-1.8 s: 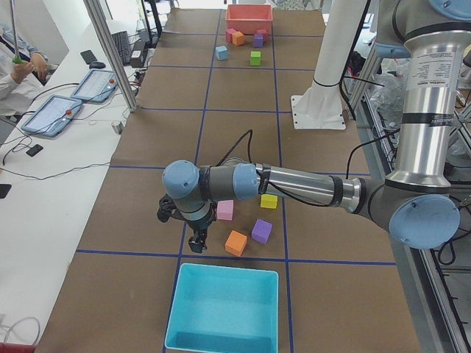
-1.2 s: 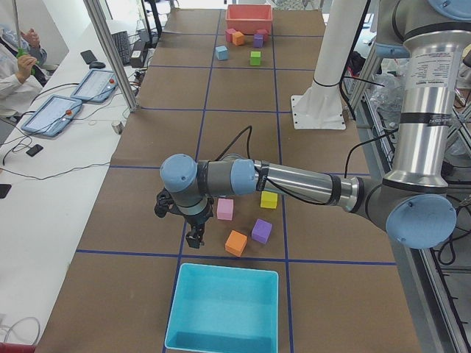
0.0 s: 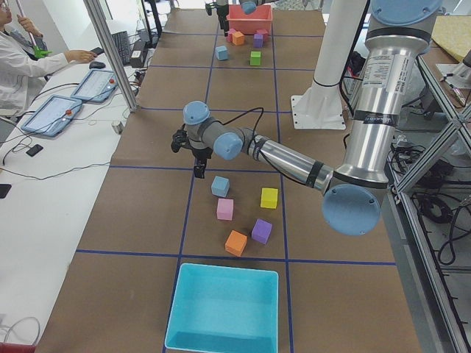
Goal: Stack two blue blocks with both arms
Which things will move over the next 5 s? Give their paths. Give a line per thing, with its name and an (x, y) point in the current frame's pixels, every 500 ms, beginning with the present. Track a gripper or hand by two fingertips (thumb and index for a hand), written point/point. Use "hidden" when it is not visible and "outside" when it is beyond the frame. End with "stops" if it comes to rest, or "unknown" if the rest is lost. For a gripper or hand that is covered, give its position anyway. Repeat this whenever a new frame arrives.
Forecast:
light blue block: (220, 186) (220, 186) (220, 186) (220, 186) (220, 186) (220, 186) (220, 186) (220, 186) (221, 186) (218, 179) (213, 164)
left gripper: (199, 177)/(199, 172) (201, 182)/(201, 176) (203, 186)/(202, 180) (205, 189)/(205, 183) (209, 191)/(210, 184) (213, 192)/(214, 184) (218, 194)/(218, 185) (220, 195)/(221, 185) (221, 194)/(221, 184) (219, 186)/(218, 177) (214, 171)/(213, 162)
right gripper: (226, 35)/(224, 32) (225, 41)/(223, 37) (224, 47)/(222, 42) (224, 51)/(222, 47) (224, 51)/(221, 47) (223, 53)/(221, 49) (223, 54)/(221, 50) (223, 56)/(221, 51) (223, 57)/(220, 52) (220, 59)/(218, 54) (215, 62)/(215, 56)
hand on the right: (90, 58)/(96, 54) (84, 57)/(90, 56) (77, 56)/(84, 57) stops

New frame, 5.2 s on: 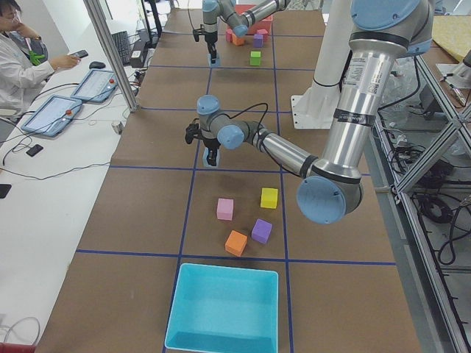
light blue block: (211, 158) (206, 139) (203, 126) (203, 121) (205, 118) (206, 116) (208, 107) (210, 99) (213, 95) (218, 93) (220, 95)
light blue block: (214, 60) (217, 74) hidden hidden (224, 105) stops
left gripper: (212, 165)/(211, 156) (209, 145)/(205, 138) (207, 132)/(202, 126) (207, 127)/(202, 120) (209, 124)/(203, 117) (211, 121)/(205, 115) (212, 113)/(206, 107) (213, 105)/(208, 98) (216, 101)/(212, 94) (221, 99)/(217, 93) (222, 101)/(219, 94)
right gripper: (213, 63)/(213, 57) (216, 77)/(217, 71) (219, 92)/(220, 85) (222, 103)/(224, 97) (222, 108)/(226, 102) (223, 108)/(226, 101) (216, 95)/(218, 89) (210, 82)/(211, 76) (206, 73)/(207, 68) (203, 68)/(205, 63) (203, 68)/(205, 63)

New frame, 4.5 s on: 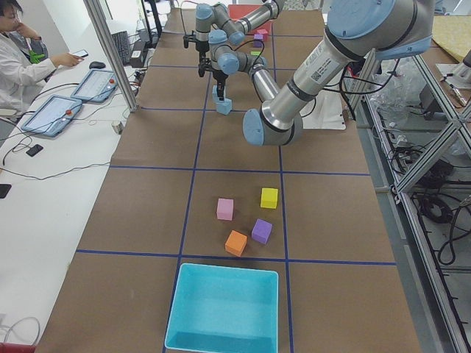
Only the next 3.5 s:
left gripper: (222, 99)/(217, 93) (222, 101)/(219, 94) (223, 102)/(220, 95) (211, 100)/(208, 94) (196, 98)/(192, 92) (169, 125)/(162, 119) (145, 177)/(134, 172) (152, 238)/(141, 235)
right gripper: (203, 68)/(205, 63) (203, 68)/(205, 63) (203, 68)/(205, 63) (204, 55)/(206, 50) (206, 39)/(207, 34) outside outside outside

